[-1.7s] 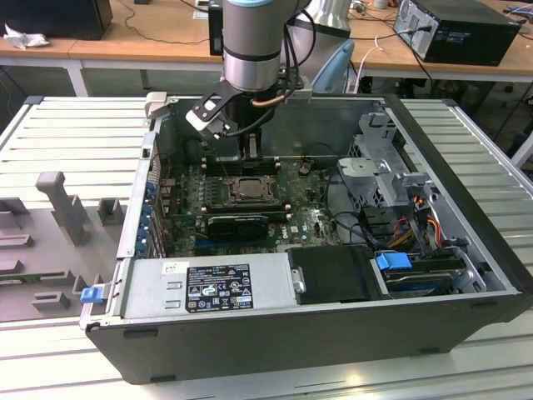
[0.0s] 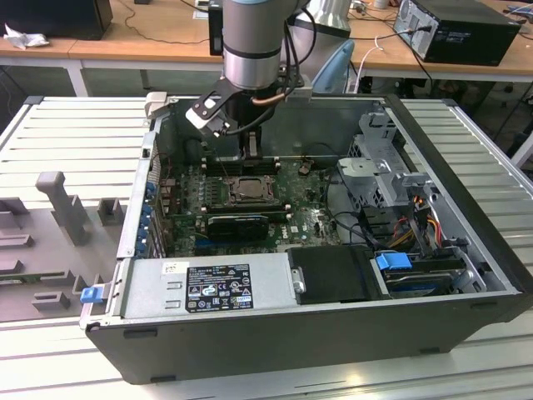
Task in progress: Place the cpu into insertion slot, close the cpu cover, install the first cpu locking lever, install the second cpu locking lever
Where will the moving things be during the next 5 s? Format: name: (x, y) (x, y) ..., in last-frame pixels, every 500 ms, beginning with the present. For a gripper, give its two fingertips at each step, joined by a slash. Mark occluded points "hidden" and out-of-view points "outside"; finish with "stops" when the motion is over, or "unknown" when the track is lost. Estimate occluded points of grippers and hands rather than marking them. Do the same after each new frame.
gripper: (248, 174)/(248, 173) (248, 173)/(248, 173) (248, 173)/(248, 173) (248, 173)/(248, 172) (248, 171)/(248, 171) (248, 168)/(248, 167) (248, 162)/(248, 161) (249, 157)/(249, 157) (249, 149)/(249, 149) stops

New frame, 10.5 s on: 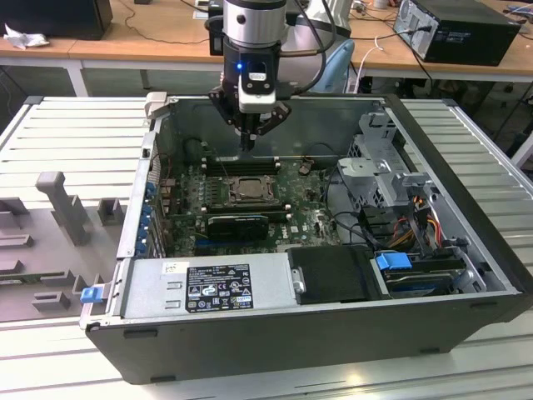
gripper: (247, 150)/(247, 150) (247, 150)/(247, 150) (247, 150)/(247, 150) (247, 150)/(247, 150) (247, 150)/(247, 150) (247, 150)/(246, 150) (247, 150)/(246, 150) (247, 151)/(246, 151) (239, 153)/(238, 154) (223, 157)/(223, 157) (211, 162)/(211, 162)

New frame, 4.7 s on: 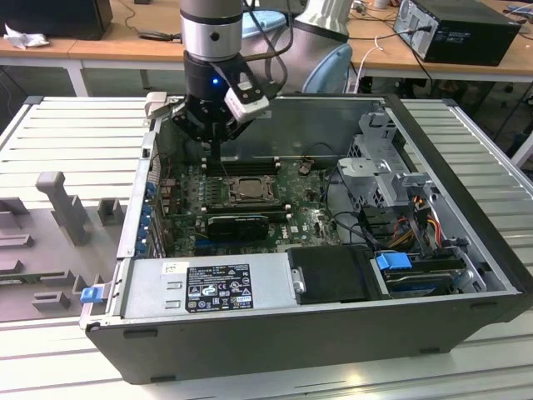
metal CPU locking lever: (222, 164) (222, 164) (222, 164) (222, 164) (222, 164) (224, 163) (237, 166) (247, 169) stops
gripper: (217, 159)/(217, 159) (210, 164)/(209, 164) (210, 164)/(210, 164) (210, 161)/(210, 161) (211, 159)/(210, 159) (217, 160)/(217, 160) (231, 161)/(230, 161) (243, 161)/(242, 161) stops

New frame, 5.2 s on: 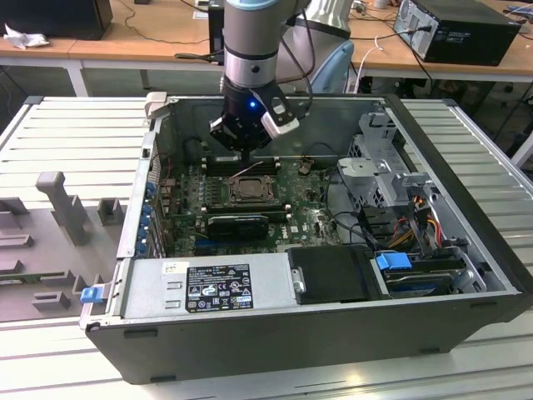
gripper: (245, 165)/(245, 165) (249, 165)/(248, 165) (252, 165)/(251, 165) (255, 166)/(254, 166) (256, 169)/(256, 169) (257, 171)/(257, 171) (257, 172)/(257, 172) stops

